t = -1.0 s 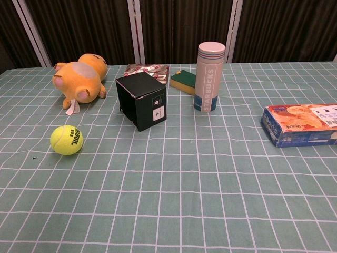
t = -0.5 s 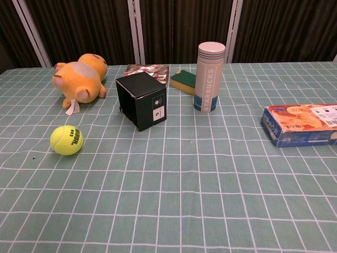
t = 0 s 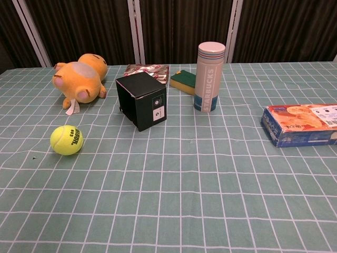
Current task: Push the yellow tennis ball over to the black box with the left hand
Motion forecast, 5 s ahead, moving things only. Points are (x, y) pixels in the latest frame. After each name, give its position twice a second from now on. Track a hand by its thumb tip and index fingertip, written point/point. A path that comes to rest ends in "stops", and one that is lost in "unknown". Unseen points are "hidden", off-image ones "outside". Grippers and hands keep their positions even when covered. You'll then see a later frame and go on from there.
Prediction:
yellow tennis ball: (67, 140) (67, 140) (67, 140) (74, 134) (78, 130) (95, 126) (108, 125) (120, 121) (129, 112) (135, 105) (142, 103)
left robot hand: outside (17, 166)/(21, 167) (33, 165)/(36, 166) (43, 156)/(46, 157) (51, 149)/(54, 151) (67, 145)/(71, 147) (81, 148)/(85, 150) (99, 145)/(105, 146) (110, 137)/(120, 131) (113, 132)/(128, 118) (109, 140)/(130, 108)

